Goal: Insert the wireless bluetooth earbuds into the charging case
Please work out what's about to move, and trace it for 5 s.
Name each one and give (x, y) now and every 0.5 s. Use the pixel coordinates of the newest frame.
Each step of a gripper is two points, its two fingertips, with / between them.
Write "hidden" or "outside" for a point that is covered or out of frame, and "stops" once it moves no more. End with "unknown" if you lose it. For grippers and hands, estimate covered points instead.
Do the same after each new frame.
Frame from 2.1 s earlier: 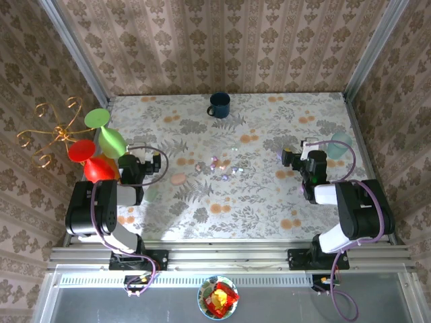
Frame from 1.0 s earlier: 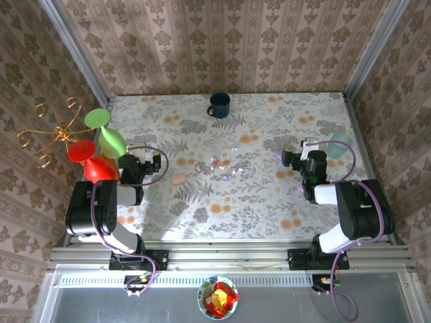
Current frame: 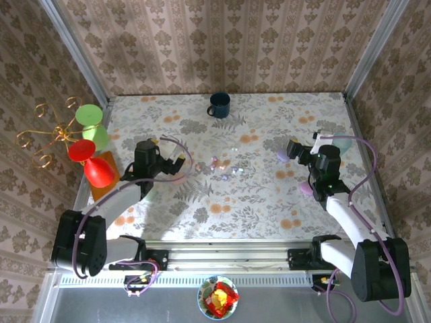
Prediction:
peach-pink charging case: (178, 179) hidden hidden hidden hidden (210, 164) (220, 164) (223, 164) (226, 155) (228, 139) (227, 137)
robot's left gripper: (159, 143)/(180, 156) (169, 153)/(185, 171) (173, 168)/(184, 186) (176, 176)/(181, 185) (177, 172)/(181, 179) (203, 160)/(206, 168) (216, 160)/(218, 169) (220, 161)/(222, 170) (218, 151)/(225, 171) (216, 137)/(226, 157) (219, 131)/(227, 152)
robot's right gripper: (294, 140)/(318, 143) (281, 143)/(303, 145) (265, 148)/(286, 149) (265, 148)/(286, 149) (259, 142)/(279, 145) (235, 158)/(245, 164) (222, 158)/(229, 164) (221, 161)/(224, 164) (227, 155)/(228, 157) (235, 136)/(235, 139) (234, 134)/(233, 137)

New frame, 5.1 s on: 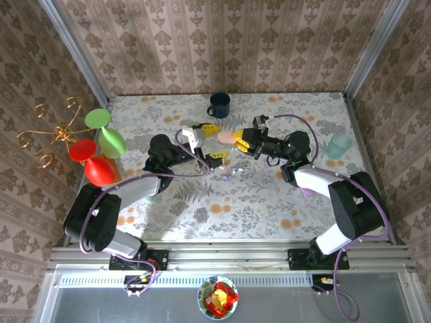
peach-pink charging case: (227, 137) (225, 137) (224, 137) (224, 138) (221, 141) (216, 145) (214, 147) (212, 147) (212, 146) (207, 142) (202, 139)
robot's left gripper: (221, 130)/(228, 151) (225, 134)/(229, 150) (225, 136)/(227, 147) (225, 137)/(227, 146) (223, 140)/(225, 149) (214, 146)/(217, 154) (214, 147)/(216, 155) (212, 147)/(215, 155) (212, 148)/(215, 156) (206, 144)/(210, 152) (203, 141)/(206, 148)
robot's right gripper: (233, 135)/(232, 138) (232, 133)/(230, 137) (230, 135)/(229, 139) (230, 135)/(229, 139) (234, 129)/(232, 140) (232, 137)/(242, 129) (215, 157)/(227, 137) (214, 149)/(228, 129) (213, 141)/(229, 123) (233, 131)/(250, 122) (238, 148)/(247, 154)

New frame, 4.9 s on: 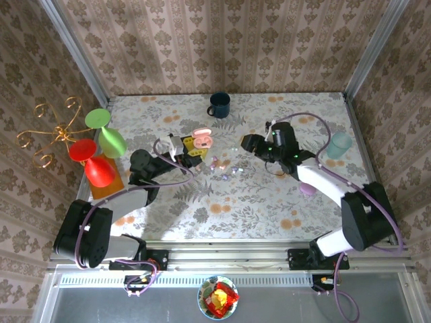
robot's right gripper: (242, 142)/(251, 147) (228, 163)/(233, 168) (224, 163)/(229, 167) (222, 162)/(226, 167) (226, 163)/(232, 167) (222, 162)/(229, 166) (221, 164)/(227, 169) (220, 164)/(226, 168) (222, 165)/(225, 167) (226, 161)/(228, 163) (234, 152)/(236, 153)

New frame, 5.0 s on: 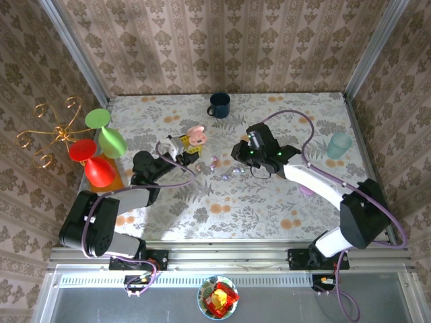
peach-pink charging case: (197, 135) (201, 138) (205, 141) (208, 143) (208, 143) (206, 142) (199, 138) (194, 137) (193, 139) stops
robot's left gripper: (196, 138)/(201, 145) (202, 143)/(207, 149) (206, 145)/(210, 151) (207, 148)/(212, 154) (207, 147)/(212, 153) (207, 146)/(212, 153) (197, 140)/(202, 146) (192, 135)/(198, 142) (193, 143)/(198, 149) stops
robot's right gripper: (234, 152)/(236, 153) (227, 149)/(230, 150) (211, 143)/(214, 144) (208, 146)/(211, 146) (206, 148)/(209, 148) (204, 148)/(211, 148) (220, 148)/(230, 149) (217, 155)/(227, 157) (205, 148)/(218, 142) (196, 150)/(209, 141) (197, 144)/(211, 135)

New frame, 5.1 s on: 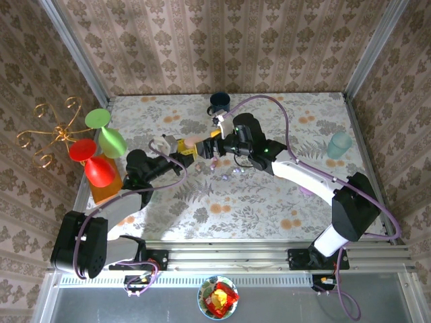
peach-pink charging case: (193, 141) (193, 141) (193, 141) (193, 141) (186, 135) (178, 126) (172, 119) (171, 119) (172, 120) (173, 123) (178, 129)
peach-pink earbud: hidden (189, 143) (190, 145) (190, 145) (183, 139) (176, 131) (170, 124) (169, 125) (170, 126) (170, 129) (175, 134)
peach-pink earbud: (198, 169) (198, 169) (198, 169) (198, 169) (198, 169) (198, 169) (198, 169) (198, 169) (198, 169) (211, 172) (246, 187)
robot's left gripper: (192, 143)/(197, 149) (192, 143)/(197, 149) (193, 145)/(198, 151) (194, 145)/(198, 152) (188, 140)/(193, 145) (175, 126)/(181, 130) (172, 125)/(178, 128) (172, 125)/(178, 128) (172, 126)/(179, 130) (172, 128)/(179, 132) (178, 134)/(184, 139)
robot's right gripper: (197, 143)/(211, 134) (194, 134)/(210, 126) (194, 131)/(210, 123) (194, 128)/(210, 121) (209, 133)/(225, 131) (204, 152)/(214, 154) (195, 155)/(203, 157) (196, 165)/(202, 166) (196, 166)/(200, 166) (206, 167)/(210, 167) (249, 187)/(252, 187)

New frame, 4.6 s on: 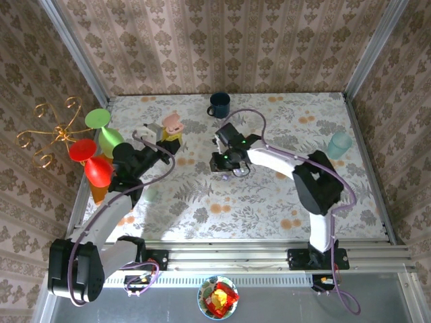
peach-pink charging case: (173, 124) (179, 130) (180, 131) (173, 127) (167, 125) (166, 125) (166, 124) (166, 124) (179, 130) (198, 139) (213, 152)
peach-pink earbud: (170, 129) (176, 135) (177, 136) (171, 133) (165, 131) (164, 130) (164, 130) (164, 130) (177, 135) (195, 143) (209, 155)
peach-pink earbud: (214, 172) (255, 191) (257, 192) (258, 192) (258, 192) (258, 192) hidden hidden hidden hidden (226, 154)
robot's left gripper: (173, 129)/(180, 133) (179, 134)/(185, 140) (179, 135)/(185, 141) (174, 133)/(181, 138) (166, 130)/(173, 134) (166, 129)/(173, 134) (166, 129)/(173, 133) (166, 129)/(173, 133) (176, 133)/(183, 138) (196, 143)/(201, 149) (211, 154)/(214, 162)
robot's right gripper: (213, 168)/(216, 168) (251, 188)/(254, 187) (254, 189)/(261, 187) (252, 182)/(263, 178) (251, 185)/(258, 181) (254, 189)/(260, 186) (257, 189)/(261, 187) (260, 188)/(264, 186) (252, 176)/(256, 175) (243, 158)/(247, 157) (229, 152)/(233, 151)

